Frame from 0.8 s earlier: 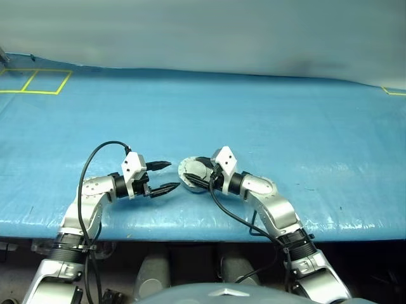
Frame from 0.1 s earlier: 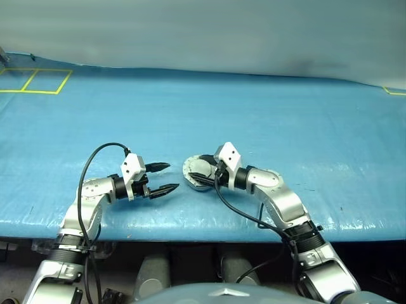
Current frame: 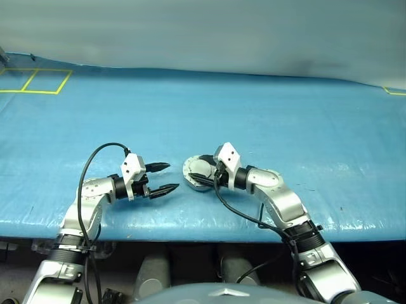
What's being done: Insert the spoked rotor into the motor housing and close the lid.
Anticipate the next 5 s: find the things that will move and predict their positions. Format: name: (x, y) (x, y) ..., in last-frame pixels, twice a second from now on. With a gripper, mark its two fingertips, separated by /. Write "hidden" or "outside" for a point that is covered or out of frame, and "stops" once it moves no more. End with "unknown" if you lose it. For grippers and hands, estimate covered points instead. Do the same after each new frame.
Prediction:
left gripper: (171, 165)/(180, 184) (170, 165)/(180, 184) (170, 166)/(179, 186) (170, 168)/(179, 187) (178, 165)/(183, 176) (187, 163)/(187, 165) (190, 165)/(191, 166) (192, 166)/(193, 168) stops
right gripper: (188, 174)/(199, 157) (189, 174)/(199, 157) (188, 174)/(198, 156) (190, 171)/(200, 155) (190, 172)/(200, 155) (190, 172)/(200, 156) (191, 173)/(202, 155) (199, 159)/(214, 144) (214, 154)/(229, 151) (213, 162)/(221, 163) (213, 170)/(214, 174)

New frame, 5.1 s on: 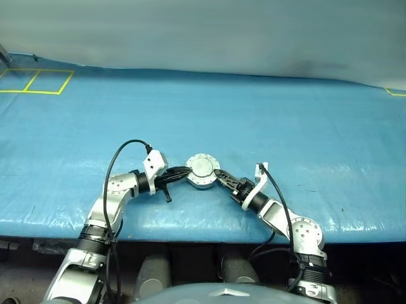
round silver lid: (202, 168) (201, 167) (209, 157) (213, 147) (205, 145) (196, 143) (188, 145) (161, 140) (131, 133) (117, 135) hidden
silver motor housing: (202, 174) (202, 172) (210, 162) (214, 152) (205, 149) (196, 147) (189, 148) (162, 143) (132, 136) (118, 140) hidden
left gripper: (192, 168)/(192, 170) (190, 160)/(191, 162) (182, 149)/(181, 151) (182, 144)/(178, 146) (189, 140)/(185, 145) (196, 136)/(191, 144) (195, 137)/(190, 146) (166, 132)/(164, 143) (135, 125)/(136, 137) (98, 132)/(109, 143) (145, 108)/(169, 127)
right gripper: (214, 170)/(216, 174) (215, 167)/(217, 172) (224, 157)/(225, 164) (230, 145)/(229, 154) (221, 141)/(222, 151) (213, 137)/(215, 148) (213, 134)/(216, 145) (209, 159)/(216, 160) (205, 178)/(215, 170) (205, 177)/(215, 169) (233, 154)/(247, 147)

